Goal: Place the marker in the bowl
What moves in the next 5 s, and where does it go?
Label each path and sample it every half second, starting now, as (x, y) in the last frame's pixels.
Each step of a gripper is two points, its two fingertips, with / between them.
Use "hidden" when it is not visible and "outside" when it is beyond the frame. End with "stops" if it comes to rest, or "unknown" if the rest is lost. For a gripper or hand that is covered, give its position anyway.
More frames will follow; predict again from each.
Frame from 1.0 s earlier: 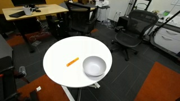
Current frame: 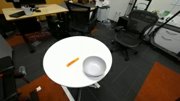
gripper: (20, 8)/(11, 2) (49, 31)/(38, 25) (59, 43)/(50, 38) (67, 50)/(58, 44) (73, 55)/(65, 48) (73, 58)/(66, 52) (76, 60)/(69, 54) (78, 62)/(71, 55) (78, 62)/(72, 56) (78, 63)/(72, 57) (77, 63)/(73, 59)

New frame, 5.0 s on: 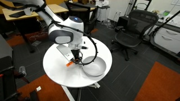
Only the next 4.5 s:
orange marker: (73, 62) (73, 62) (75, 56) (80, 46) (86, 47) (90, 50) (92, 54) (94, 59) (94, 66) (94, 67)
gripper: (77, 63)/(73, 59) (76, 62)/(74, 61) (77, 56)/(75, 55) (83, 45)/(81, 44) (90, 46)/(88, 44) (90, 51)/(89, 49) (95, 55)/(94, 53) (97, 61)/(96, 59) (98, 65)/(96, 59) (101, 67)/(97, 57)

